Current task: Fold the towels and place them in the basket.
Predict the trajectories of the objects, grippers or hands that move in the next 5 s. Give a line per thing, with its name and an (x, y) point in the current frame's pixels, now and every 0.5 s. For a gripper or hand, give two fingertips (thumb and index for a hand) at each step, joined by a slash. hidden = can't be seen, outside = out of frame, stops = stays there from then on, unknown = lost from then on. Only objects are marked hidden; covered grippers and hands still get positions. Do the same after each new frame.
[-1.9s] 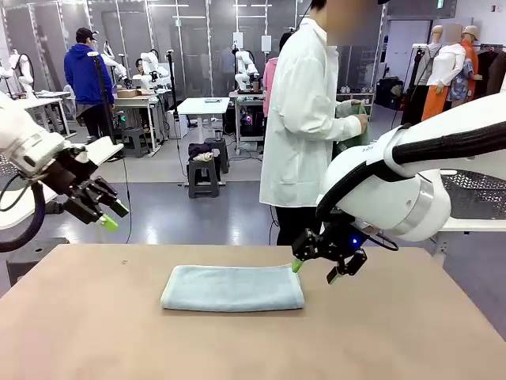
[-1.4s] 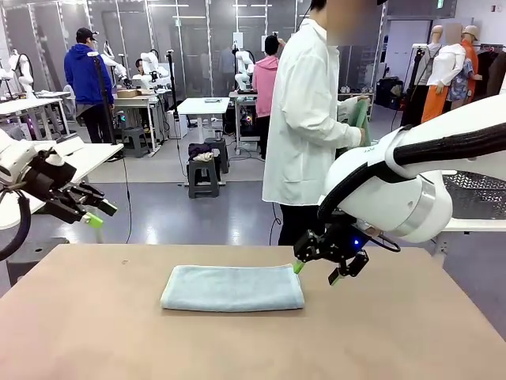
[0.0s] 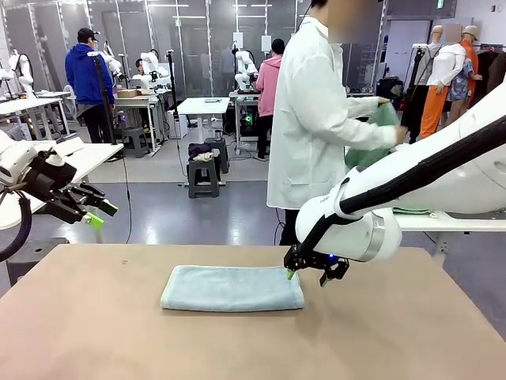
light blue towel: (232, 288) (232, 288) (232, 288) (232, 288) (232, 288) (234, 288) (238, 288) (259, 289) (272, 289) (265, 288) (250, 290)
green towel: (375, 136) (402, 133) (379, 170) (379, 170) (377, 169) (377, 169) (375, 166) (372, 161) (376, 160) (382, 161) hidden
hand on the left: (403, 127)/(406, 131) (408, 119)/(411, 125) (364, 167)/(367, 173) (371, 162)/(375, 169) (387, 157)/(393, 162) outside (362, 172)/(364, 177) outside outside outside outside
hand on the right: (384, 100)/(390, 101) (387, 100)/(392, 102) outside outside outside outside (364, 161)/(369, 158) (366, 146)/(372, 145) (376, 145)/(381, 145) (384, 154)/(390, 155) outside
robot's right gripper: (320, 285)/(290, 277) (313, 291)/(283, 283) (305, 287)/(278, 282) (302, 287)/(279, 283) (299, 286)/(283, 283) (292, 287)/(291, 286) (294, 287)/(292, 286) (316, 285)/(314, 285) (332, 272)/(329, 272) (303, 262)/(301, 262) (247, 273)/(245, 273)

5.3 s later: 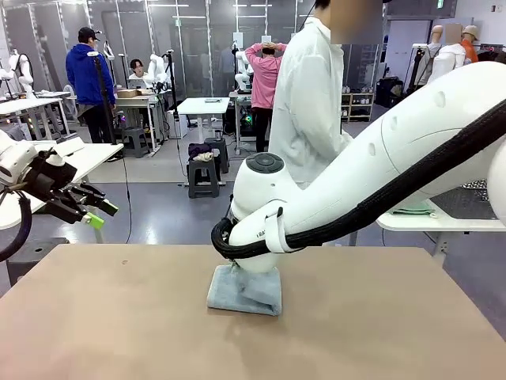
robot's right gripper: (236, 266)/(234, 266) (233, 270)/(221, 265) (247, 271)/(223, 262) (285, 273)/(256, 263) (294, 273)/(264, 265) (295, 273)/(265, 265) (294, 273)/(265, 265) (295, 274)/(265, 266) (296, 286)/(268, 278) (294, 291)/(267, 284) (291, 292)/(264, 284)

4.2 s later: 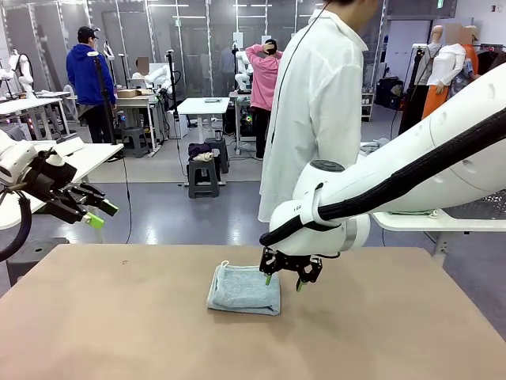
light blue towel: (244, 290) (244, 290) (244, 290) (244, 290) (245, 290) (274, 285) (321, 276) (368, 268) (390, 266) (394, 270) (397, 274)
light blue towel: (379, 148) (379, 148) (379, 148) (379, 148) (378, 141) (370, 137) (359, 140) (348, 142) (335, 147) (313, 161) (294, 174)
hand on the left: outside outside outside outside (374, 136)/(376, 141) (368, 133)/(371, 137) (359, 127)/(361, 132) (349, 121)/(351, 126) (336, 120)/(337, 125) (310, 127)/(310, 133) (286, 135)/(285, 142)
hand on the right: outside outside (363, 135)/(367, 135) (366, 142)/(372, 141) (366, 128)/(371, 127) (363, 119)/(367, 119) (359, 126)/(363, 125) (356, 132)/(360, 131) (348, 142)/(349, 146) (316, 159)/(315, 165) (285, 174)/(282, 180)
robot's right gripper: (296, 290)/(268, 282) (293, 291)/(266, 284) (286, 292)/(263, 285) (276, 291)/(269, 289) (272, 292)/(270, 291) (273, 292)/(271, 291) (299, 276)/(297, 276) (390, 254)/(388, 253) (414, 252)/(406, 250) (425, 245)/(400, 241) (400, 209)/(369, 207)

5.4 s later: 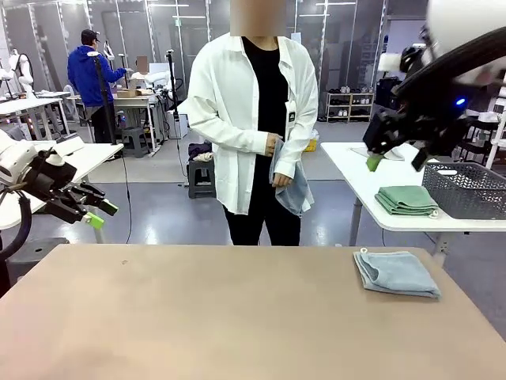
light blue towel: (291, 178) (304, 190) (302, 201) (262, 216) (240, 203) (234, 246) (228, 290) (225, 316) stops
hand on the left: (281, 138)/(278, 144) (304, 142)/(300, 148) (290, 155)/(284, 162) (232, 180)/(228, 187) (188, 164)/(187, 175) (189, 200)/(184, 213) (190, 236)/(181, 250) (205, 250)/(195, 264) (241, 229)/(235, 240) (277, 209)/(275, 217) outside
hand on the right: (276, 179)/(273, 186) (296, 195)/(293, 202) (297, 207)/(294, 215) (296, 205)/(292, 215) (288, 178)/(285, 194) (283, 209)/(285, 225) (278, 241)/(285, 255) (281, 248)/(291, 260) (296, 218)/(307, 226) (311, 188)/(322, 192) outside
robot's left gripper: (102, 226)/(115, 213) (102, 226)/(115, 213) (102, 226)/(115, 213) (102, 226)/(115, 213) (102, 226)/(115, 213) (102, 226)/(115, 213) (102, 226)/(115, 213) (102, 226)/(115, 213) (102, 226)/(115, 213) (97, 218)/(112, 200) (115, 231)/(134, 203)
robot's right gripper: (411, 170)/(371, 168) (442, 157)/(398, 155) (442, 156)/(398, 154) (442, 156)/(398, 154) (442, 156)/(398, 154) (442, 156)/(398, 154) (442, 156)/(398, 154) (442, 156)/(398, 154) (442, 156)/(398, 154) (412, 146)/(376, 155) (345, 154)/(330, 183)

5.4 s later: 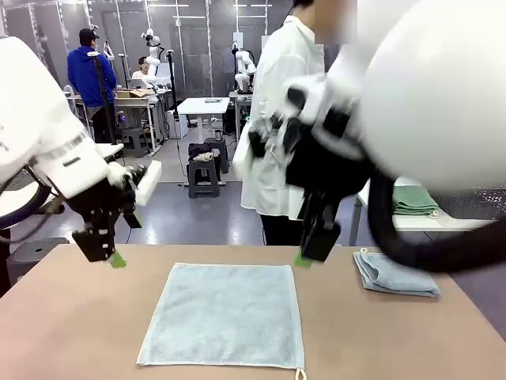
grey towel: hidden hidden hidden hidden hidden hidden hidden hidden (386, 171) (379, 172) (375, 171)
robot's left gripper: (120, 264)/(138, 228) (112, 298)/(130, 257) (103, 304)/(123, 261) (104, 308)/(124, 265) (105, 312)/(126, 268) (122, 342)/(141, 298) (139, 367)/(155, 324) (139, 370)/(155, 329) (138, 371)/(153, 330) outside/(152, 342) outside/(151, 349)
robot's right gripper: (302, 223)/(298, 264) (279, 261)/(281, 304) (278, 275)/(280, 316) (277, 275)/(280, 315) (279, 278)/(281, 318) (289, 310)/(292, 351) (291, 330)/(293, 369) (293, 342)/outside (294, 346)/outside (297, 350)/outside (296, 356)/outside

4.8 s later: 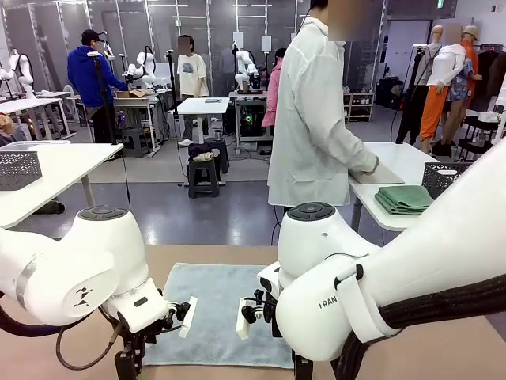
light blue towel: (225, 316) (225, 316) (225, 316) (225, 316) (226, 315) (226, 314) (226, 308) (226, 302) (226, 298) (227, 291) (227, 285)
grey towel: (375, 172) (375, 171) (374, 170) (374, 170) (374, 167) (374, 160) (375, 158) (377, 165) (377, 169) hidden hidden
hand on the left: (377, 165)/(372, 174) (395, 167)/(390, 177) (400, 174)/(394, 183) (401, 178)/(395, 186) (393, 177)/(389, 184) (375, 173)/(377, 179) (364, 171)/(369, 177) (363, 172)/(365, 178) (360, 173)/(360, 180) outside outside
hand on the right: outside outside outside outside outside outside (376, 140)/(382, 140) (384, 157)/(390, 157) (380, 166)/(386, 167) (372, 162)/(378, 162) outside
robot's left gripper: outside/(152, 347) (141, 378)/(151, 348) (144, 373)/(152, 349) (148, 363)/(150, 357) (149, 360)/(149, 358) (149, 360)/(150, 358) (153, 330)/(154, 328) (155, 313)/(155, 311) (160, 300)/(160, 298) (170, 269)/(170, 267) (174, 261)/(174, 259)
robot's right gripper: (297, 356)/outside (296, 356)/outside (295, 358)/(295, 375) (294, 366)/(294, 367) (294, 365)/(294, 368) (294, 364)/(294, 368) (292, 334)/(292, 338) (291, 311)/(291, 314) (288, 296)/(288, 299) (277, 269)/(277, 271) (281, 257)/(281, 259)

